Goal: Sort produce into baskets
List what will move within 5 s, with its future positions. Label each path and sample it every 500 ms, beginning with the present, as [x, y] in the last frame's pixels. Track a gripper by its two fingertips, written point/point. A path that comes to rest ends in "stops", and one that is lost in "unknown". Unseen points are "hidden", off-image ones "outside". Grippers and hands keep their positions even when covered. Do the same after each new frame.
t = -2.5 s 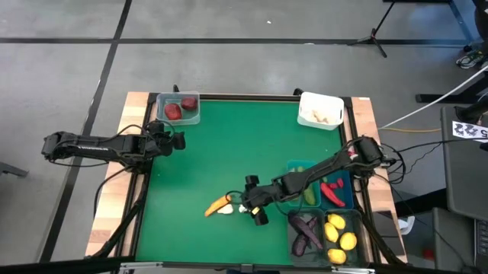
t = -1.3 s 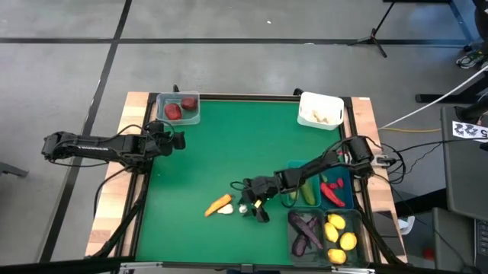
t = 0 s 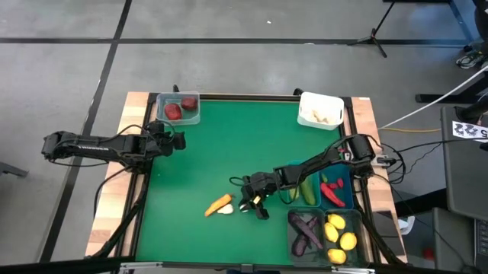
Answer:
white garlic bulb: [245, 208] hidden hidden hidden hidden hidden [322, 117] stops
robot's right gripper: [240, 210]/[239, 206] [247, 183]/[246, 179] [274, 134]/[275, 130] [309, 102]/[312, 100] [319, 107]/[322, 105] [318, 107]/[325, 103] [296, 114]/[298, 110] [264, 166]/[262, 156] [232, 191]/[229, 179] [216, 210]/[211, 199] [215, 213]/[211, 203]

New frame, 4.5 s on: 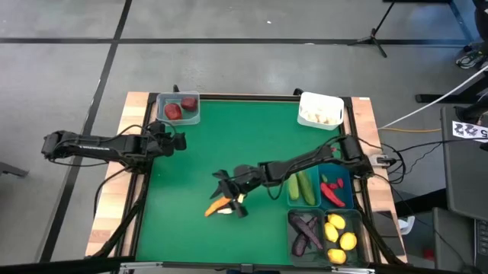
orange pepper: [218, 205] [218, 205] [217, 198] [217, 199] [217, 197] [217, 192] [233, 179] [266, 167] [300, 166] [314, 167] [327, 170]
robot's right gripper: [216, 210]/[211, 199] [215, 213]/[211, 203] [217, 204]/[214, 194] [219, 204]/[216, 194] [219, 202]/[217, 197] [218, 197]/[217, 192] [233, 182]/[231, 177] [268, 171]/[266, 165] [302, 174]/[302, 168] [309, 173]/[312, 170] [327, 175]/[331, 173]

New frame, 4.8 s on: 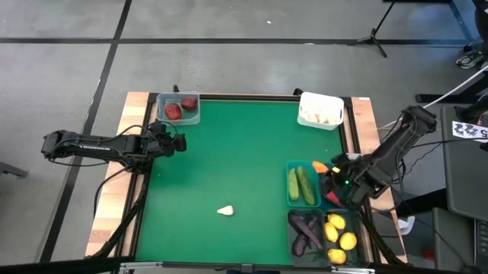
orange pepper: [323, 169] [332, 173] [332, 176] [330, 178] [328, 179] [329, 181] stops
robot's right gripper: [318, 174]/[322, 171] [329, 178]/[334, 176] [330, 179]/[335, 177] [327, 183]/[334, 179] [327, 183]/[335, 178] [313, 171]/[321, 164] [279, 178]/[283, 167] [257, 206]/[253, 187] [230, 208]/[227, 187] [225, 215]/[221, 196] [221, 220]/[217, 203]

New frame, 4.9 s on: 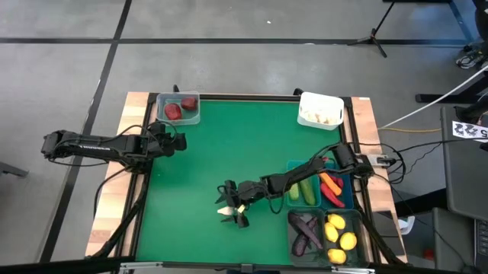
white garlic bulb: [226, 211] [224, 208] [222, 205] [220, 198] [227, 190] [250, 150] [277, 111] [324, 94] [333, 102] [331, 108] [325, 111]
robot's right gripper: [221, 221]/[216, 203] [223, 217]/[218, 200] [220, 208]/[217, 193] [220, 202]/[219, 195] [220, 198]/[218, 190] [229, 164]/[228, 156] [272, 118]/[272, 110] [319, 98]/[323, 91] [328, 92]/[335, 89] [322, 106]/[328, 105] [319, 110]/[326, 108]

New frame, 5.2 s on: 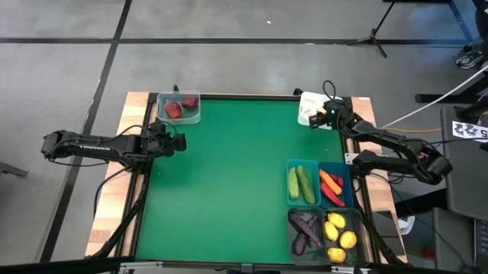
robot's left gripper: [170, 133]/[183, 134] [170, 132]/[183, 134] [170, 132]/[183, 134] [177, 128]/[190, 132] [188, 119]/[198, 128] [194, 120]/[200, 135] [179, 118]/[184, 130] [181, 124]/[188, 135] [191, 143]/[191, 159] [189, 139]/[191, 154] [187, 135]/[191, 149]
robot's right gripper: [318, 111]/[325, 110] [316, 112]/[327, 109] [311, 110]/[320, 106] [315, 107]/[323, 101] [326, 130]/[329, 119] [319, 141]/[318, 129] [314, 146]/[313, 134] [309, 149]/[309, 137] [315, 170]/[309, 159] [307, 170]/[305, 157] [307, 178]/[305, 164]

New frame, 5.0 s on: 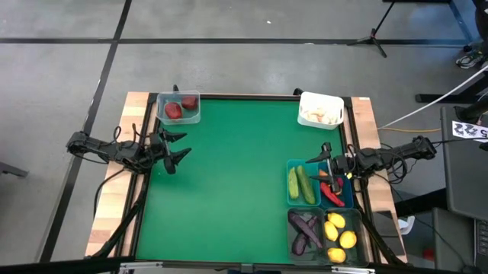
robot's left gripper: [187, 135]/[191, 149] [192, 151]/[190, 167] [192, 161]/[186, 178] [192, 155]/[187, 173] stops
robot's right gripper: [307, 178]/[305, 164] [307, 178]/[305, 164] [307, 177]/[305, 163] [307, 177]/[305, 163] [307, 176]/[305, 162] [306, 170]/[305, 157] [308, 180]/[305, 167] [305, 169]/[303, 156] stops

